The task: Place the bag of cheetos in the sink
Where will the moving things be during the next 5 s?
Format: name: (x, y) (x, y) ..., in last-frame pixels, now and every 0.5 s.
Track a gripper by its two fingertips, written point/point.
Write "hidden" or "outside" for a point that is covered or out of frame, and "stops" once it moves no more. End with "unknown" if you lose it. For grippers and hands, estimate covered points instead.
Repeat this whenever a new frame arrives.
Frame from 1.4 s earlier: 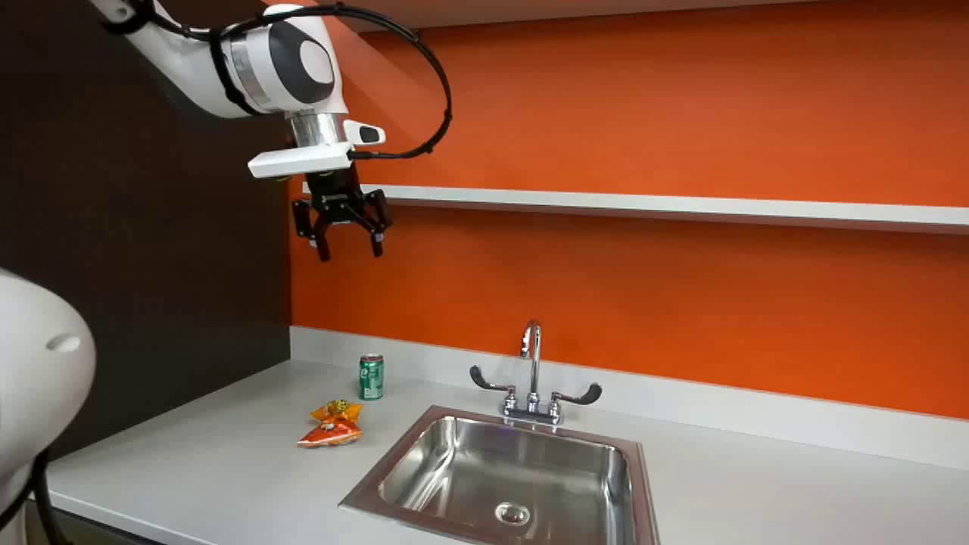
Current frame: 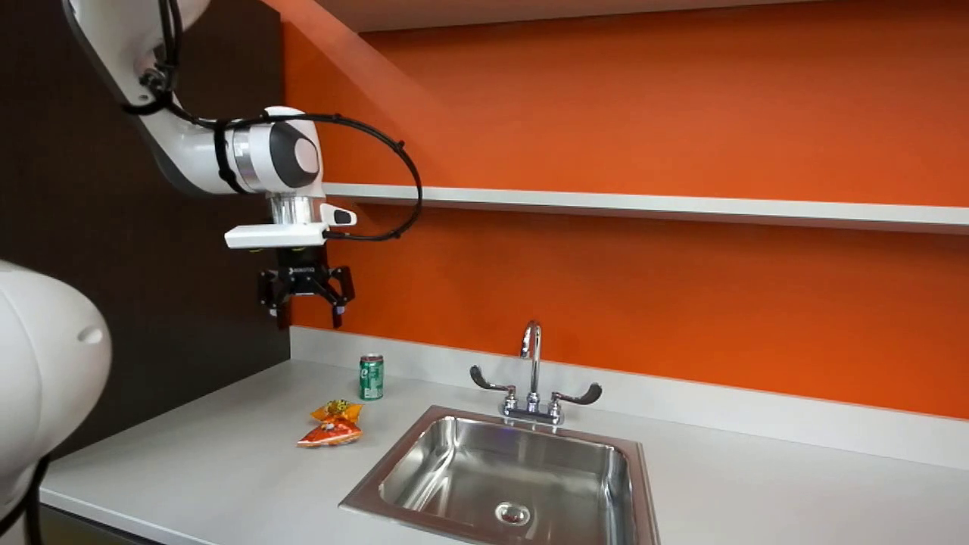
orange Cheetos bag: (333, 424) (333, 424) (333, 424) (333, 424) (333, 424) (333, 424) (333, 424) (334, 425) (339, 421) (352, 402) (382, 390)
gripper: (339, 325)/(288, 328) (341, 355)/(293, 357) (348, 377)/(302, 379) (350, 391)/(304, 393) (350, 404)/(305, 406) (354, 411)/(309, 413) (355, 414)/(314, 416) (344, 422)/(328, 423) (341, 420)/(340, 420) (354, 395)/(353, 395) (379, 385)/(378, 385)

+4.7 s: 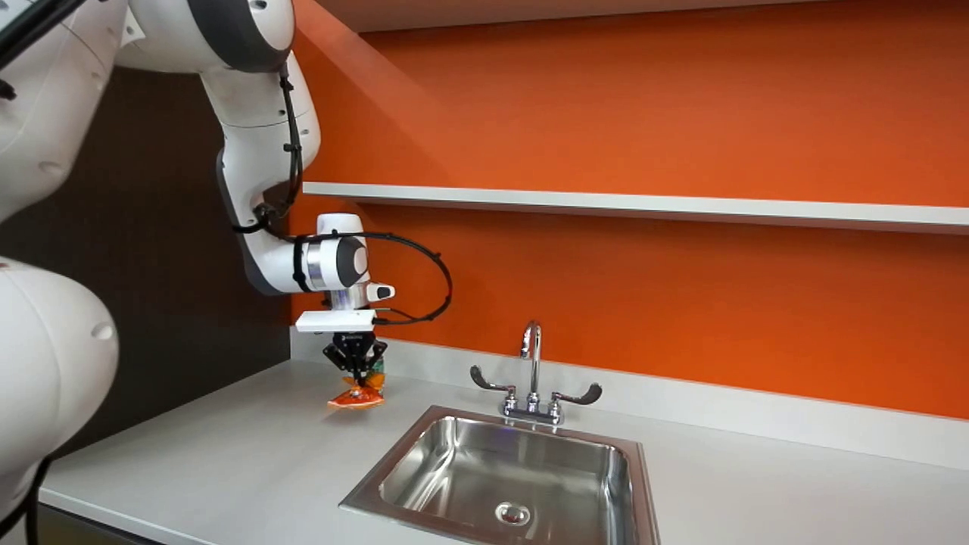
orange Cheetos bag: (359, 389) (401, 391) (457, 400) (480, 426) (478, 460) (476, 472) (474, 484) (473, 493) (476, 497) stops
gripper: (361, 386)/(361, 386) (402, 387)/(401, 387) (458, 396)/(457, 396) (481, 422)/(480, 422) (480, 455)/(479, 455) (476, 475)/(475, 475) (472, 486)/(471, 486) (478, 486)/(462, 485) (487, 461)/(449, 458) (466, 447)/(425, 444) (431, 425)/(388, 420)

